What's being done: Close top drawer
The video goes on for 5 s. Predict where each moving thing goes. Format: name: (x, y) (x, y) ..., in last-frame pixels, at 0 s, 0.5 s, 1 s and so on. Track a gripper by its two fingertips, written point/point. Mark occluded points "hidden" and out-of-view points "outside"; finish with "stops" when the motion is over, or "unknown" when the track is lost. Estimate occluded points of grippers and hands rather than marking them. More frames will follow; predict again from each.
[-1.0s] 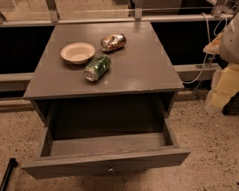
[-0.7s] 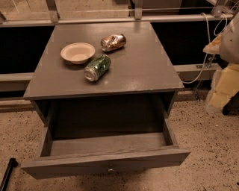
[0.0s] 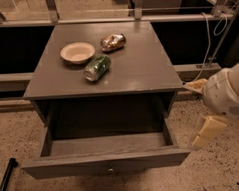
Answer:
grey wooden top drawer: (107, 135) (107, 135) (107, 135) (107, 135) (107, 135) (107, 135) (107, 135) (107, 135) (107, 134) (107, 130) (107, 127)
robot gripper with yellow fingers: (184, 86)/(192, 148) (181, 97)/(190, 153) (173, 126)/(179, 154) (167, 153)/(169, 159) (162, 164)/(164, 170) (158, 167)/(160, 174) (147, 172)/(148, 178) (136, 174)/(138, 179) (130, 172)/(132, 176) (128, 166)/(129, 170) (127, 161)/(128, 165)

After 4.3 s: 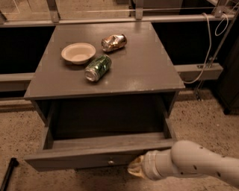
grey wooden top drawer: (108, 131) (107, 128) (107, 125) (107, 123) (107, 123) (107, 121) (107, 119) (107, 117) (106, 114) (106, 112) (106, 112)
robot gripper with yellow fingers: (128, 168)/(129, 172) (127, 163)/(128, 167) (127, 157)/(127, 161) (125, 153)/(125, 157) (121, 150)/(122, 154) (121, 146)/(122, 150) (121, 142)/(122, 146) (121, 139)/(122, 142) (121, 133)/(121, 137) (121, 129)/(121, 132) (121, 126)/(121, 130)

